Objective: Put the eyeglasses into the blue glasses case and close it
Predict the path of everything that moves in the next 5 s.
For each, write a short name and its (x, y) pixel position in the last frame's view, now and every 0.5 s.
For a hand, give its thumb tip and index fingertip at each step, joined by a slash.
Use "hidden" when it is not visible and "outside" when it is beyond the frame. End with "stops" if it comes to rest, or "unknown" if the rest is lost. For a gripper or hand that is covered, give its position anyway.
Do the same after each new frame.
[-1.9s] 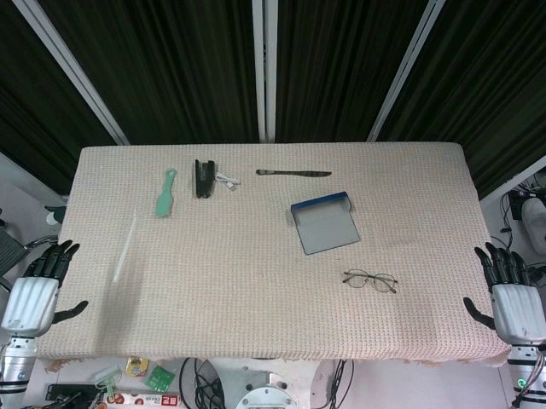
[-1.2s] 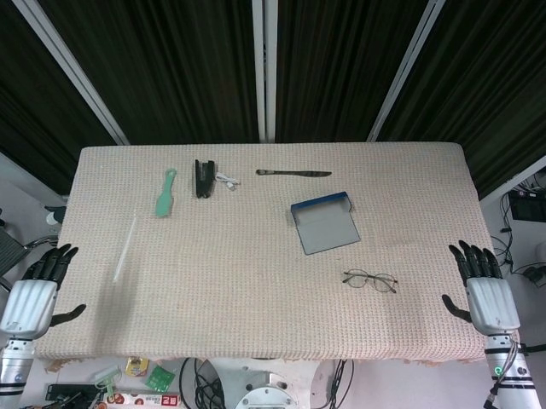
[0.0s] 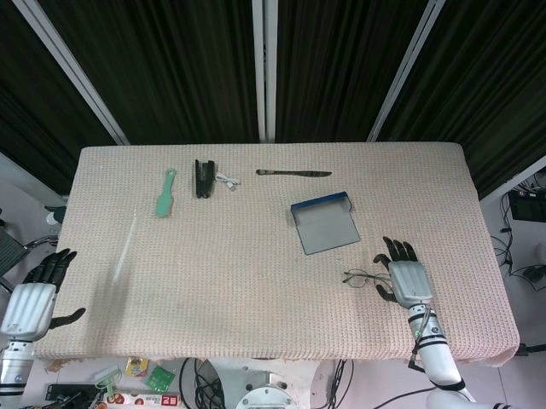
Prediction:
thin-framed eyeglasses: (370, 280) (370, 280) (370, 280) (370, 280) (370, 280) (369, 278) (367, 270) (357, 250) (345, 232) (333, 224) (324, 221)
left robot hand: (84, 309)/(76, 252) (82, 310)/(73, 252) (80, 311)/(71, 253) (79, 312)/(70, 254) (80, 312)/(71, 255) (80, 313)/(71, 256) (81, 313)/(71, 256) (78, 313)/(68, 256) (73, 312)/(62, 254) (68, 310)/(56, 253) (63, 311)/(50, 254)
right robot hand: (377, 285)/(375, 261) (374, 281)/(371, 264) (370, 279)/(368, 268) (369, 279)/(368, 273) (369, 277)/(368, 274) (369, 275)/(369, 273) (367, 268)/(366, 266) (358, 249)/(357, 247) (345, 230)/(344, 228) (332, 221)/(332, 219) (324, 219)/(323, 216)

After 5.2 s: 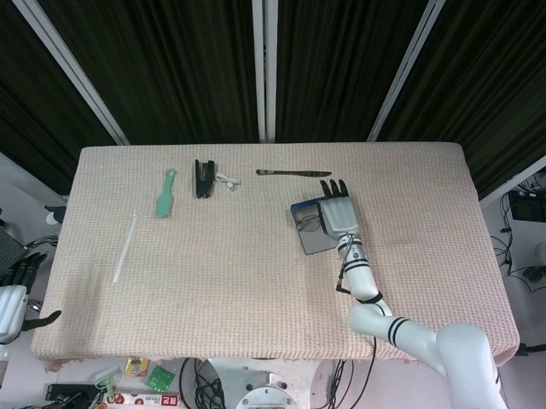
right robot hand: (322, 218)/(320, 215) (321, 217)/(318, 210) (325, 218)/(317, 199) (344, 241)/(330, 211) (343, 244)/(329, 215) (338, 244)/(326, 222) (332, 240)/(321, 219) (330, 237)/(320, 217) (328, 234)/(317, 211) (325, 231)/(314, 209) (326, 232)/(316, 213)

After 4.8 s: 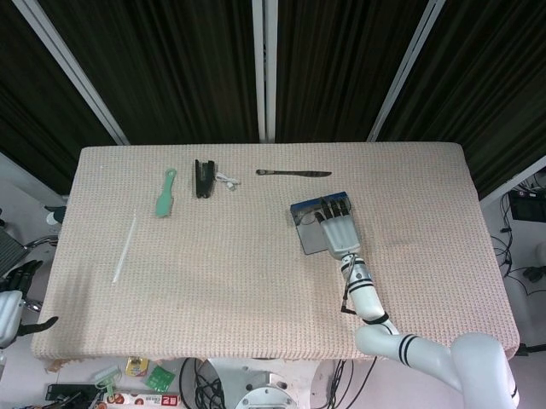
thin-framed eyeglasses: (319, 215) (318, 213) (316, 210) (316, 210) (316, 210) (316, 210) (315, 209) (314, 208) (312, 204) (311, 199) (309, 196)
blue glasses case: (325, 223) (325, 223) (322, 222) (322, 222) (322, 222) (322, 222) (322, 222) (321, 221) (318, 216) (315, 210) (313, 206)
right robot hand: (327, 233)/(316, 214) (326, 231)/(317, 211) (322, 230)/(312, 210) (334, 240)/(319, 209) (350, 257)/(336, 218) (340, 252)/(328, 215) (337, 248)/(324, 215) (333, 245)/(321, 215) (328, 238)/(319, 216) (323, 233)/(315, 215) (320, 227)/(315, 215)

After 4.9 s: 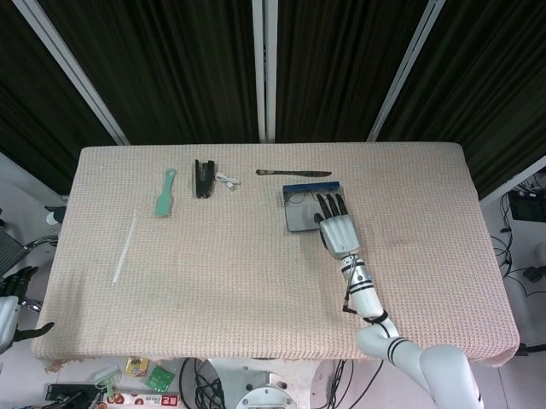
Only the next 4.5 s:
thin-framed eyeglasses: (309, 196) (309, 199) (315, 221) (322, 238) hidden hidden hidden hidden hidden hidden
blue glasses case: (313, 206) (313, 204) (317, 224) (325, 240) (323, 247) (317, 245) (311, 246) (306, 247) stops
right robot hand: (321, 228)/(316, 216) (319, 223)/(315, 214) (323, 221)/(325, 204) (331, 232)/(333, 214) (331, 236)/(330, 217) (316, 224)/(317, 212) (307, 224)/(306, 204) (299, 228)/(294, 199) (306, 232)/(296, 194) (377, 240)/(371, 198)

